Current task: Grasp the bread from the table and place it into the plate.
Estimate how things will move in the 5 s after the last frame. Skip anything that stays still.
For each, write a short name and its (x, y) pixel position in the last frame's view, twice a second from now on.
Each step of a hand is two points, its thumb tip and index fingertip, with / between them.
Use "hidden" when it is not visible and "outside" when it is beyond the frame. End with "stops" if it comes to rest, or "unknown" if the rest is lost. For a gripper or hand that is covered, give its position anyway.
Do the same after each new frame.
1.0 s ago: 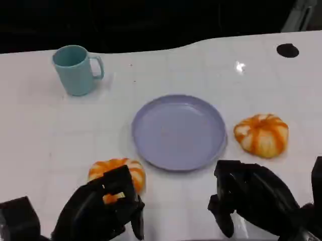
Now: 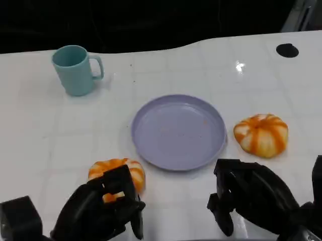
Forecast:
orange-striped round bread: (116, 183) (116, 183) (116, 183) (116, 183) (116, 182) (115, 178) (109, 166) (116, 140) (152, 116) (169, 126) (177, 130)
left robot hand: (140, 237)/(137, 204) (127, 225)/(134, 179) (114, 212)/(131, 153) (110, 204)/(128, 150) (113, 200)/(125, 161) (117, 194)/(120, 163) (114, 186)/(111, 155) (121, 165)/(115, 132) (155, 142)/(153, 106) (164, 140)/(173, 111) (164, 148)/(177, 110)

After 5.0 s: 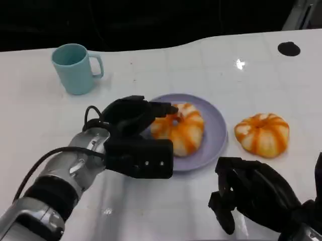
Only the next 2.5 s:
left robot hand: (164, 148)/(177, 110) (163, 147)/(174, 98) (166, 150)/(175, 115) (158, 177)/(163, 142) (151, 205)/(152, 170) (144, 233)/(140, 197)

